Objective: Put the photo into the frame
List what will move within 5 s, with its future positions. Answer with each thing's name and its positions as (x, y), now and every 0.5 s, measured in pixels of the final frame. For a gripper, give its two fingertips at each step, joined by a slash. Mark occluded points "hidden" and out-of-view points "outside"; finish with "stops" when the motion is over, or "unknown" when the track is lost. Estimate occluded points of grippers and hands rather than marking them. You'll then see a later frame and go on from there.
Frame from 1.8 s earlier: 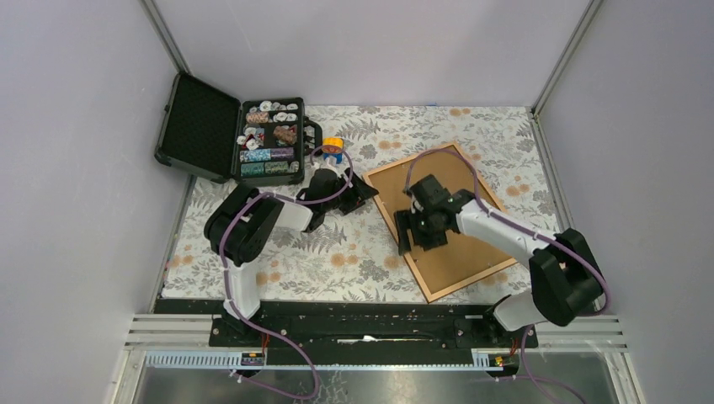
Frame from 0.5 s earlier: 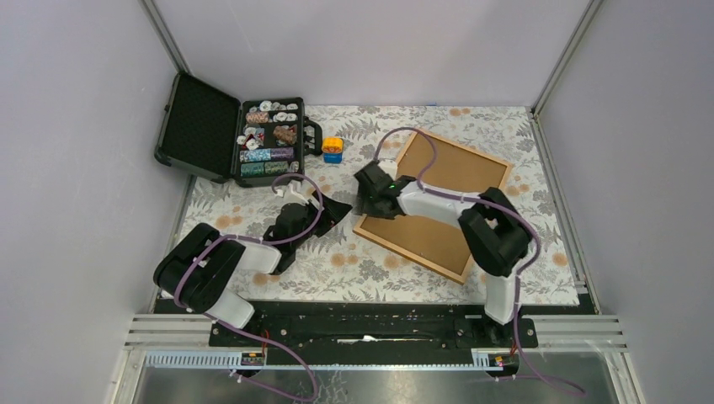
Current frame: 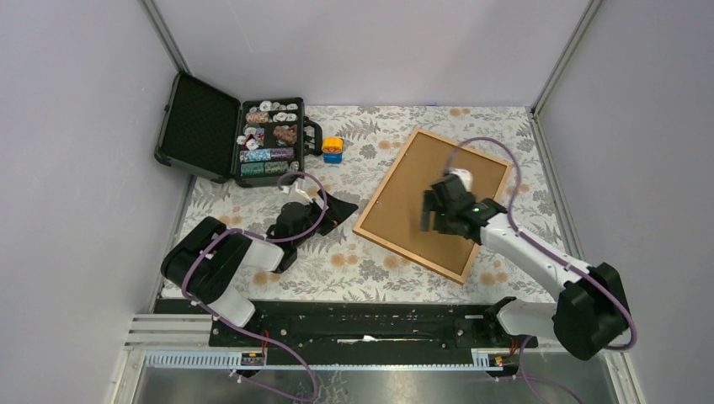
robot's left gripper: (343, 216)/(357, 205) (347, 215)/(362, 205) (350, 215)/(365, 207) (352, 218)/(368, 210) (352, 219)/(370, 212) (365, 249)/(384, 239) (367, 242)/(391, 237) (352, 214)/(381, 220) (357, 215)/(383, 227) (384, 230)/(410, 248) (383, 228)/(410, 239)
robot's right gripper: (427, 224)/(455, 227) (477, 234)/(495, 247) (483, 226)/(493, 234) (481, 227)/(486, 231) (476, 230)/(479, 233) (474, 210)/(474, 210) (451, 225)/(468, 239) (438, 244)/(458, 254) (445, 255)/(451, 259) (451, 258)/(451, 258) (452, 258)/(452, 258)

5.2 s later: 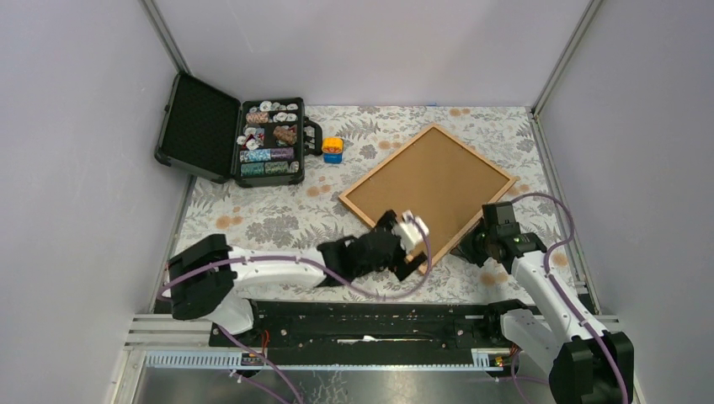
wooden picture frame with photo: (428, 192) (422, 188) (422, 187) (422, 187) (422, 188) (423, 192) (425, 194) (424, 195) (426, 191) (438, 177) (409, 179)
robot's left gripper: (398, 231)/(418, 260) (407, 234)/(417, 266) (390, 218)/(409, 250) (388, 232)/(404, 265) (396, 234)/(411, 267) (392, 239)/(400, 272) (408, 243)/(407, 268) (421, 243)/(420, 247) (421, 233)/(423, 239) (405, 195)/(410, 201) (354, 190)/(358, 189)
robot's right gripper: (452, 251)/(452, 251) (445, 240)/(453, 248) (432, 227)/(447, 240) (439, 233)/(446, 239) (446, 235)/(448, 238) (452, 237)/(456, 239) (454, 237)/(457, 239) (455, 235)/(458, 238) (463, 165)/(490, 182) (464, 139)/(489, 152) (450, 165)/(473, 182)

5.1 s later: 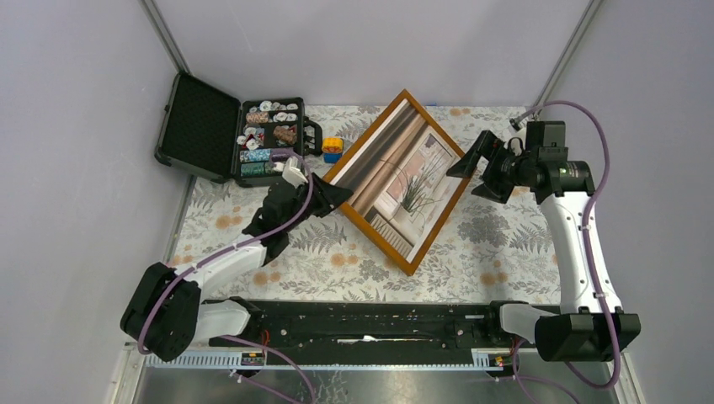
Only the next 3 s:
wooden picture frame with photo: (403, 180) (417, 192) (461, 215) (473, 208) (469, 209) stops
robot's left gripper: (349, 194)/(352, 191) (357, 207)/(359, 203) (398, 222)/(400, 218) (408, 210)/(411, 207) (374, 216)/(395, 203) (325, 161)/(354, 158) (251, 119)/(285, 128)
robot's right gripper: (448, 173)/(471, 190) (447, 180)/(470, 198) (449, 180)/(472, 197) (449, 182)/(472, 200) (435, 185)/(462, 197) (462, 194)/(490, 191) (497, 192)/(530, 190)

